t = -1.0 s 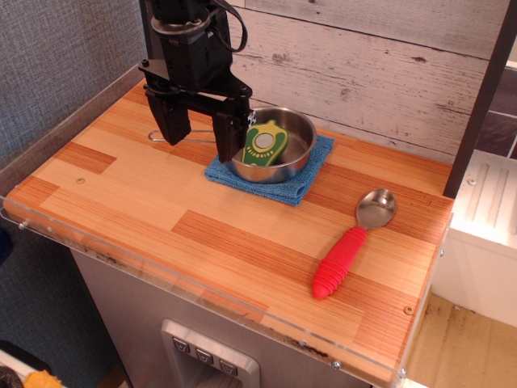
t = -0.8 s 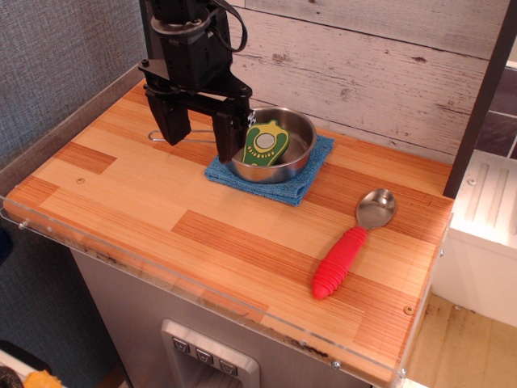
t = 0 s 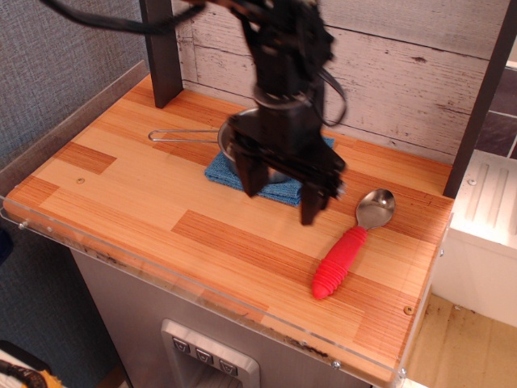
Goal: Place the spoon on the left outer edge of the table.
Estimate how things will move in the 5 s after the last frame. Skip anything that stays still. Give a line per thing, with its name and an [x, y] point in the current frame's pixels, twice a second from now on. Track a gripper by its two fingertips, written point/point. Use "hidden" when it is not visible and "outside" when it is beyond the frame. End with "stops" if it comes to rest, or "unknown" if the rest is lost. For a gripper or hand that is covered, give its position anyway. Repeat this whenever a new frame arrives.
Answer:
metal spoon with red handle: [354, 240] [354, 240] [354, 240] [351, 235] [327, 204] [213, 162] [99, 120] [73, 124] [99, 137] [89, 153] [95, 162]
black robot gripper: [255, 192]/[309, 222] [294, 229]/[351, 256] [317, 249]/[370, 277] [333, 237]/[361, 254] [312, 202]/[338, 216] [198, 160]/[222, 175] [84, 119]/[106, 133] [59, 123]/[80, 137] [86, 137]/[105, 151] [73, 153]/[97, 165] [69, 156]/[107, 172]

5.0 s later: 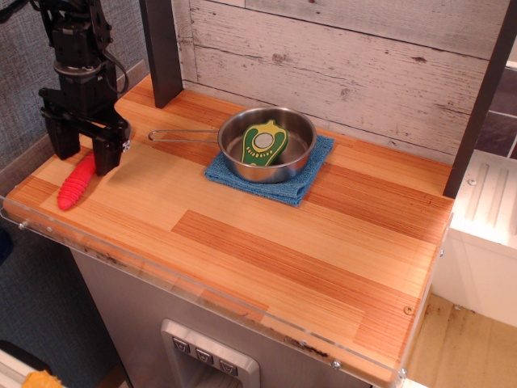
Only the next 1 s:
black robot gripper: [69, 156]/[107, 172] [79, 129]/[120, 150] [124, 122]/[165, 144]

